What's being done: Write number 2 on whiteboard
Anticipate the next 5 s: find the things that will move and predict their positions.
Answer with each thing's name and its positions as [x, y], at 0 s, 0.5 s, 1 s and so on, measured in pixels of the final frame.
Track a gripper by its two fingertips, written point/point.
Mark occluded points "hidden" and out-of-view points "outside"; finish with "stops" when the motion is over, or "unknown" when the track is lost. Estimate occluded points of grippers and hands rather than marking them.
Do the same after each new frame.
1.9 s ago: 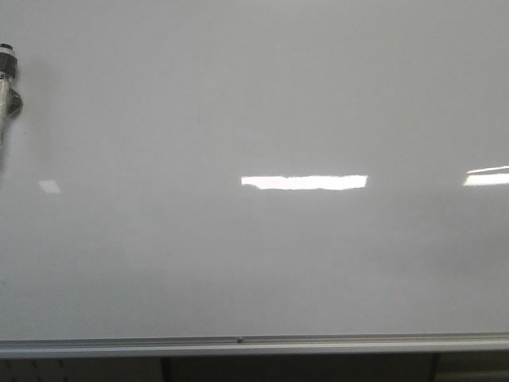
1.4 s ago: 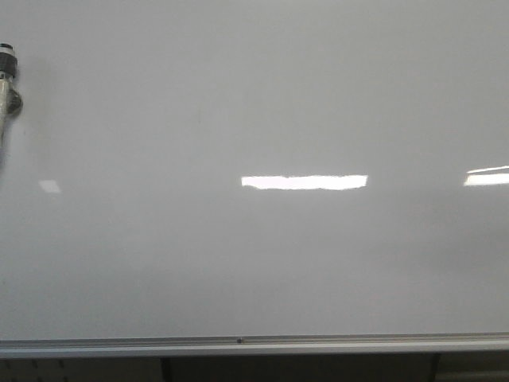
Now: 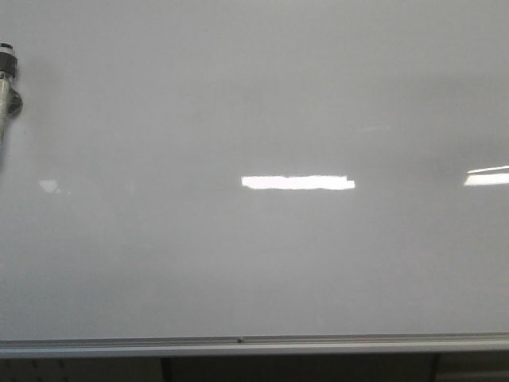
black and white marker with taped magnet: [5, 95] [4, 95] [4, 95] [4, 95] [4, 95] [3, 94] [2, 86] [5, 48] [66, 25] [150, 33] [155, 32]
black robot gripper: outside outside outside outside [8, 107]/[3, 142] [22, 95]/[17, 131] [20, 100]/[3, 130] [4, 78]/[0, 91] [46, 84]/[32, 54] [116, 109]/[97, 57] [120, 109]/[101, 57]

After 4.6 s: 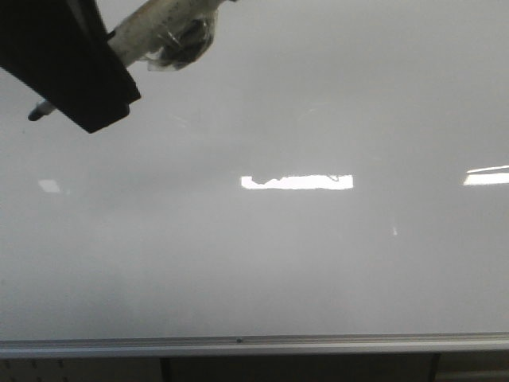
black and white marker with taped magnet: [154, 33] [156, 32] [161, 29] [295, 31] [431, 33] [482, 38] [467, 45] [453, 52] [437, 100] [480, 98] [472, 86]
black robot gripper: [119, 110]/[100, 57] [121, 108]/[102, 57] [126, 107]/[107, 56] outside outside outside outside [465, 54]/[457, 25] [450, 112]/[440, 82] [492, 117]/[481, 86] [467, 118]/[458, 79]

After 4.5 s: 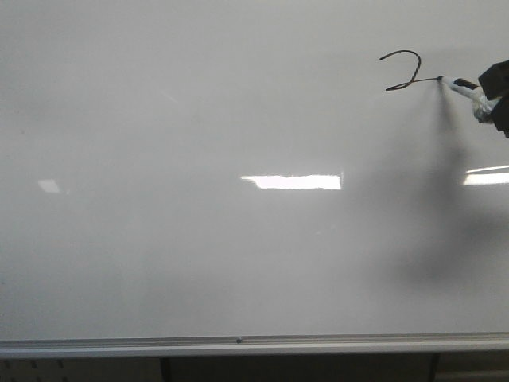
black and white marker with taped magnet: [484, 98] [471, 86] [458, 73] [446, 61] [449, 59] hidden hidden [10, 13] [26, 72] [28, 77] [29, 78]
black robot gripper: [495, 117]/[484, 86] [465, 118]/[456, 79] [435, 120]/[427, 71] [405, 121]/[398, 64] [364, 96]/[357, 48] [208, 12]/[195, 2] outside [12, 53]/[10, 21] [44, 78]/[30, 97] [28, 61]/[24, 94] outside

